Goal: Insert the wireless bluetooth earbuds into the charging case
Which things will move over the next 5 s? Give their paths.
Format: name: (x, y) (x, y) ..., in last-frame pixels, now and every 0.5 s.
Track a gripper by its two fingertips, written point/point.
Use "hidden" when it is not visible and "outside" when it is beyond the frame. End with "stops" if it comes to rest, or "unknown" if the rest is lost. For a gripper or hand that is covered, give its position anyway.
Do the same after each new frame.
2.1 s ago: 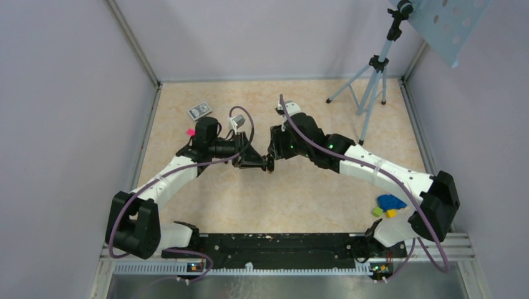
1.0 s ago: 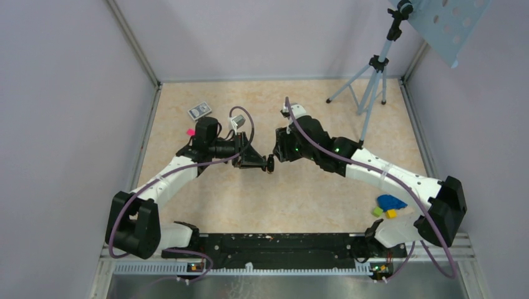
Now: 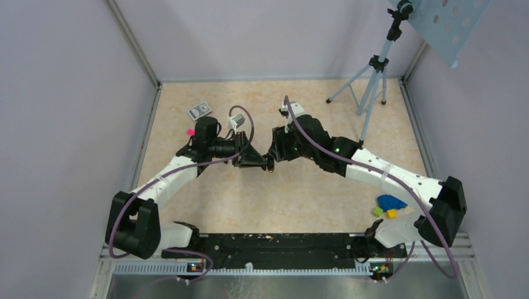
robot's right gripper: (269, 151)/(280, 147) (264, 150)/(274, 146) (266, 149)/(276, 145) (269, 150)/(279, 146) (273, 151)/(282, 148) (273, 152)/(282, 149) (274, 153)/(282, 149) (275, 154)/(282, 151) (276, 163)/(284, 159) (284, 161)/(290, 149) (277, 166)/(280, 154)

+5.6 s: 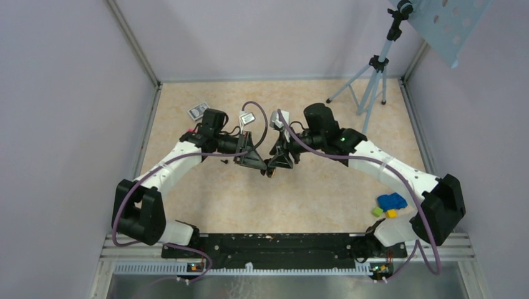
black charging case: (268, 168) (269, 168) (269, 168) (269, 166) (269, 166) (269, 168) (270, 165) (273, 159) (279, 162) stops
black earbud 1: hidden hidden hidden hidden (276, 158) (280, 149) (281, 143) (278, 145) (276, 146) (279, 150) hidden
robot's left gripper: (266, 167)/(267, 167) (266, 167)/(267, 167) (267, 166)/(268, 165) (266, 164)/(267, 163) (266, 165)/(267, 164) (265, 167)/(267, 165) (267, 162)/(268, 159) (268, 160)/(269, 157) (275, 162)/(276, 159) stops
robot's right gripper: (268, 164)/(269, 155) (267, 161)/(267, 158) (268, 160)/(268, 157) (270, 161)/(270, 158) (273, 157)/(274, 155) (277, 143)/(279, 142) (281, 141)/(283, 141) (278, 141)/(280, 141) (277, 142)/(279, 142) (280, 146)/(282, 146) (280, 146)/(282, 146)

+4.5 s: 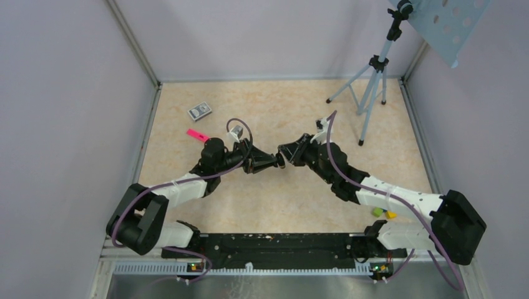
black charging case: (280, 161) (280, 161) (280, 162) (280, 162) (280, 163) (280, 163) (279, 163) (279, 160) (248, 149) (212, 138) (204, 132)
robot's left gripper: (275, 161)/(276, 158) (275, 161)/(276, 158) (275, 161)/(276, 158) (275, 161)/(276, 158) (275, 162)/(276, 159) (275, 162)/(276, 159) (275, 162)/(275, 159) (275, 160)/(276, 158) (246, 151)/(247, 148) (206, 138)/(207, 135) (199, 133)/(200, 128)
robot's right gripper: (280, 146)/(282, 146) (280, 146)/(282, 146) (279, 147)/(281, 147) (279, 149)/(281, 149) (279, 150)/(281, 150) (279, 151)/(281, 151) (277, 156)/(281, 157) (278, 158)/(287, 159) (293, 138)/(307, 138) (242, 162)/(254, 155) (228, 166)/(239, 160)

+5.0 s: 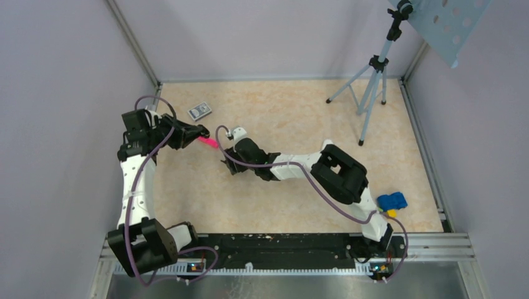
black charging case: (203, 131) (203, 132) (202, 133) (203, 135) (243, 149) (253, 155) (255, 156) (256, 155) (257, 157) (257, 161) (258, 161)
black earbud 2: (224, 161) hidden hidden hidden hidden hidden hidden (298, 185) stops
robot's left gripper: (199, 133)/(200, 128) (199, 132)/(200, 128) (198, 134)/(199, 129) (199, 136)/(200, 132) (244, 152)/(247, 149) (250, 155)/(253, 153) (251, 156)/(254, 153) (253, 155)/(255, 153) (254, 156)/(256, 153) (254, 161)/(256, 158) (254, 160)/(257, 158)
robot's right gripper: (227, 165)/(238, 159) (223, 167)/(231, 162) (224, 163)/(228, 160) (237, 169)/(239, 167) (283, 180)/(285, 179) (298, 181)/(301, 179) (297, 184)/(305, 180) (296, 180)/(306, 178) (297, 185)/(305, 189) (299, 184)/(303, 188) (298, 181)/(300, 183)

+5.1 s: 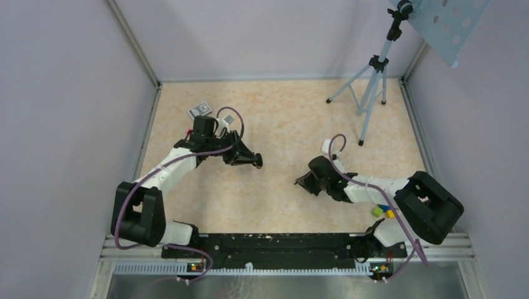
black charging case: (258, 161) (262, 164) (268, 163) (272, 159) (272, 156) (271, 154) (271, 154) (271, 155) (271, 157) stops
black earbud 2: (297, 183) (298, 177) (297, 164) (286, 152) (279, 146) (276, 148) hidden hidden hidden hidden hidden
robot's left gripper: (254, 160)/(257, 158) (255, 161)/(257, 159) (264, 163)/(267, 160) (269, 159)/(271, 155) (267, 155)/(268, 151) (266, 153)/(267, 149) (266, 153)/(267, 149) (265, 152)/(266, 148) (266, 159)/(268, 155) stops
robot's right gripper: (299, 180)/(300, 182) (299, 180)/(301, 181) (299, 162)/(300, 162) (286, 149)/(286, 148) (282, 142)/(282, 142) (275, 147)/(276, 147) (273, 146)/(273, 146) (277, 145)/(277, 145) (285, 145)/(290, 145) (281, 161)/(287, 160) (276, 162)/(282, 162)

